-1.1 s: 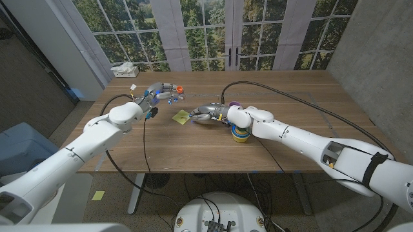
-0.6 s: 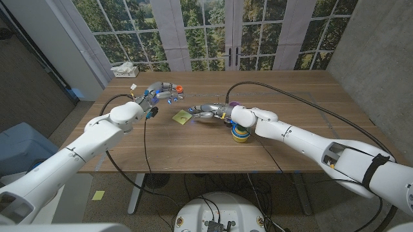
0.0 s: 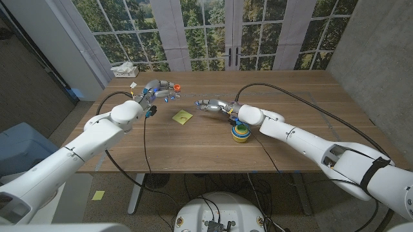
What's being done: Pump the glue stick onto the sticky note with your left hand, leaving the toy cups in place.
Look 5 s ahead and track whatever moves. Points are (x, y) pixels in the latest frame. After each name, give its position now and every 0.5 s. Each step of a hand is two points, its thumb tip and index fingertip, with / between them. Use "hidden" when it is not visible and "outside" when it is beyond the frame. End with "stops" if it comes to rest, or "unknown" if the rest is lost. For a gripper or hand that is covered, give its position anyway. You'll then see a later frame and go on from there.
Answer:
glue stick with orange end: (177, 92) (173, 93) (168, 96) (165, 100) (163, 105) (161, 109) hidden hidden hidden (155, 112) (155, 112)
left robot hand: (175, 93)/(176, 86) (170, 94)/(172, 88) (166, 97)/(168, 92) (162, 100)/(165, 96) (160, 105)/(164, 101) (158, 108)/(161, 106) (155, 110)/(158, 106) (155, 110)/(156, 105) (163, 99)/(154, 88) (169, 86)/(154, 74) (166, 75)/(154, 69)
right robot hand: (199, 107)/(196, 103) (202, 97)/(200, 99) (205, 92)/(204, 94) (209, 86)/(207, 88) (215, 79)/(212, 82) (221, 72)/(219, 75) (225, 70)/(222, 73) (226, 68)/(223, 72) (227, 67)/(224, 70) (229, 66)/(226, 69) (234, 66)/(231, 69)

